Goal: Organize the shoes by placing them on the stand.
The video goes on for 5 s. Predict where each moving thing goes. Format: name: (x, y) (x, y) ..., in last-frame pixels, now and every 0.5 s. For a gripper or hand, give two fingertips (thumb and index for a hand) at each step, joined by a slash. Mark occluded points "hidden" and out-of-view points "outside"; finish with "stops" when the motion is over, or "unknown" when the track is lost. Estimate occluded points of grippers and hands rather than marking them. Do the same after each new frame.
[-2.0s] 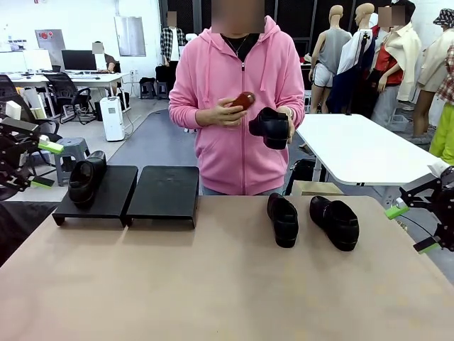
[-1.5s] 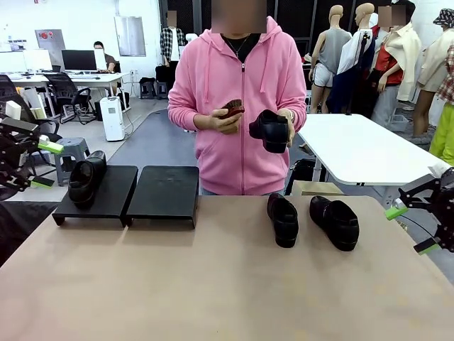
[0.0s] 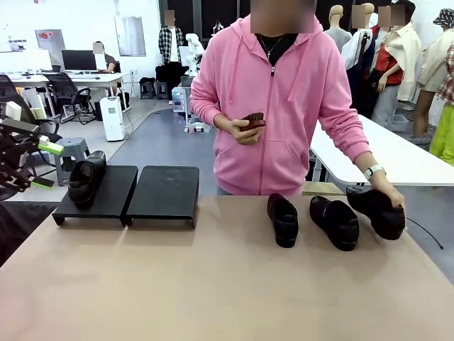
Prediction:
black leather shoe: (283, 220) (283, 220) (283, 220) (283, 220) (283, 220) (283, 220) (283, 220) (283, 220) (283, 220) (286, 218) (296, 209)
black leather shoe: (377, 212) (378, 215) (378, 219) stops
brown wooden shoe brush: (251, 122) (240, 143) (229, 165) (219, 186) hidden hidden hidden hidden hidden hidden hidden
hand on the left: (249, 123)/(262, 129) (238, 144)/(245, 150) (228, 166)/(229, 171) (217, 187)/(213, 193) (205, 189)/(202, 198) (201, 191)/(198, 200) (204, 194)/(200, 202) (205, 195)/(200, 203) (206, 195)/(202, 203) (212, 197)/(208, 205) (225, 197)/(220, 205)
hand on the right: (394, 206)/(404, 216) (361, 202)/(369, 211) (327, 198)/(334, 206) (294, 194)/(299, 202) (294, 195)/(299, 203) (294, 196)/(298, 203) (293, 196)/(298, 204) (291, 197)/(296, 205) (292, 197)/(297, 205) (296, 197)/(301, 205) (307, 197)/(312, 205)
robot's right gripper: outside outside (362, 208)/(326, 202) (288, 195)/(258, 194) (288, 198)/(257, 198) (279, 207)/(251, 204) (281, 211)/(253, 206) (284, 212)/(257, 207) (278, 216)/(263, 213) (275, 218)/(274, 218) (288, 204)/(287, 204)

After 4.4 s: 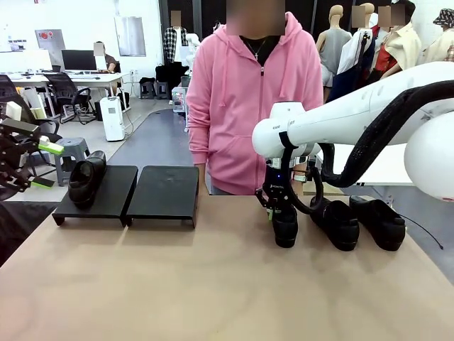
black leather shoe: (284, 220) (294, 211) (316, 236) (319, 245) (281, 254) (209, 278) (196, 280) (184, 282) (177, 283) stops
hand on the left: (209, 197)/(205, 205) (222, 197)/(217, 205) (220, 195)/(216, 203) (221, 195)/(216, 203) (217, 195)/(212, 203) outside outside outside outside (211, 196)/(207, 204) (211, 196)/(207, 204)
hand on the right: (294, 198)/(299, 205) (305, 197)/(310, 205) outside outside outside (294, 197)/(299, 205) stops
robot's right gripper: (276, 218)/(272, 217) (283, 208)/(282, 208) (313, 233)/(312, 233) (315, 244)/(314, 244) (276, 252)/(274, 252) (192, 277)/(190, 277) (168, 278)/(167, 278) (175, 266)/(156, 265) (259, 237)/(219, 229) (393, 241)/(359, 221) outside/(427, 200)

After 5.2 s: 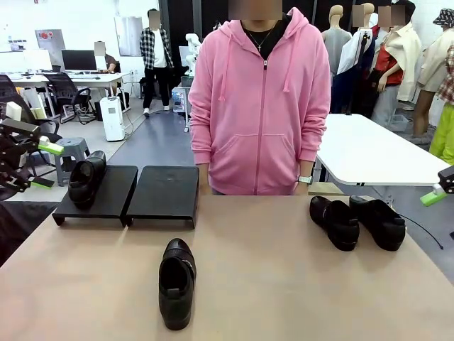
hand on the left: (211, 196)/(207, 204) (213, 196)/(208, 204) (214, 195)/(209, 204) (215, 195)/(210, 204) (215, 195)/(210, 204) (215, 196)/(210, 204) (215, 196)/(210, 204) (217, 197)/(213, 205) (222, 197)/(217, 205) stops
hand on the right: (292, 197)/(297, 205) (293, 196)/(298, 205) (293, 196)/(298, 205) (293, 196)/(298, 205) (293, 196)/(298, 205) (293, 196)/(298, 205) (295, 197)/(300, 206) (300, 199)/(305, 208) (305, 200)/(310, 209) stops
robot's left gripper: (60, 153)/(52, 183) (60, 153)/(52, 183) (60, 153)/(52, 183) (60, 153)/(52, 183) (130, 178)/(104, 199) (163, 208)/(126, 213) (164, 214)/(127, 219) (174, 243)/(137, 247) (176, 276)/(138, 278) (172, 282)/(135, 283) (167, 283)/(147, 284)

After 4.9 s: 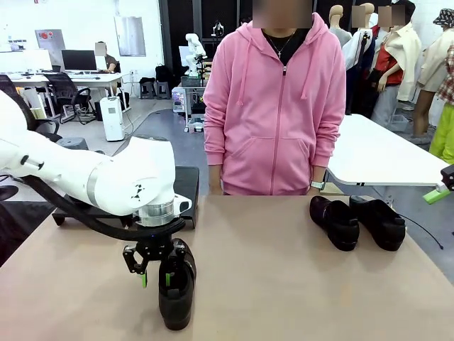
black leather shoe: (177, 283) (178, 281) (173, 252) (118, 189) (98, 177) (95, 179) (109, 171) (117, 166) (118, 171) (116, 179) (116, 179)
hand on the left: (223, 197)/(219, 205) (222, 196)/(217, 205) (219, 197)/(214, 205) (212, 198)/(208, 206) (206, 198)/(202, 206) (204, 198)/(200, 205) (206, 195)/(202, 203) stops
hand on the right: (306, 200)/(311, 209) (304, 200)/(309, 208) (301, 200)/(306, 209) (297, 201)/(302, 210) (291, 202)/(296, 210) (287, 199)/(292, 207) (283, 196)/(288, 204) stops
robot's left gripper: (168, 283)/(145, 283) (163, 284)/(159, 284) (162, 253)/(161, 253) (103, 189)/(101, 189) (76, 180)/(75, 180) (78, 181)/(76, 182) (91, 176)/(89, 176) (105, 166)/(104, 166) (106, 173)/(105, 173) (109, 170)/(97, 170) (113, 160)/(87, 159)

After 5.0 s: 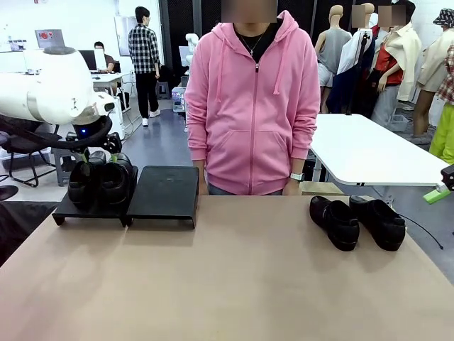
hand on the right: (282, 193)/(287, 202) (282, 194)/(287, 202) (282, 195)/(287, 203) (282, 196)/(287, 205) (285, 198)/(290, 206) (288, 200)/(293, 208) (290, 199)/(295, 207) stops
robot's left gripper: (113, 160)/(87, 159) (97, 166)/(75, 169) (80, 162)/(63, 183) (88, 151)/(74, 178) stops
robot's right gripper: outside/(426, 201) outside/(426, 201) outside/(426, 201) outside/(426, 201) outside/(426, 201) outside/(426, 201) (453, 237)/(424, 202) (372, 207)/(340, 194) (375, 208)/(342, 195) (371, 212)/(340, 202) (369, 213)/(340, 205)

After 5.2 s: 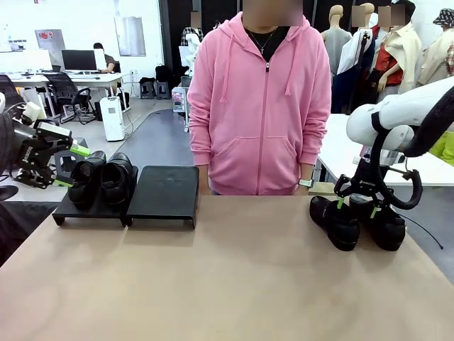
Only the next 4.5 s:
black leather shoe: (336, 222) (336, 222) (336, 222) (336, 222) (342, 214) (348, 218) (350, 236) (312, 253) (214, 269) (195, 281)
robot's right gripper: (370, 215)/(341, 206) (368, 222)/(340, 213) (359, 221)/(346, 217) (353, 220)/(352, 220) (358, 211)/(357, 211) (388, 228)/(387, 228) (392, 241)/(391, 241) (339, 266)/(338, 266) (233, 280)/(232, 279) (209, 290)/(208, 290)

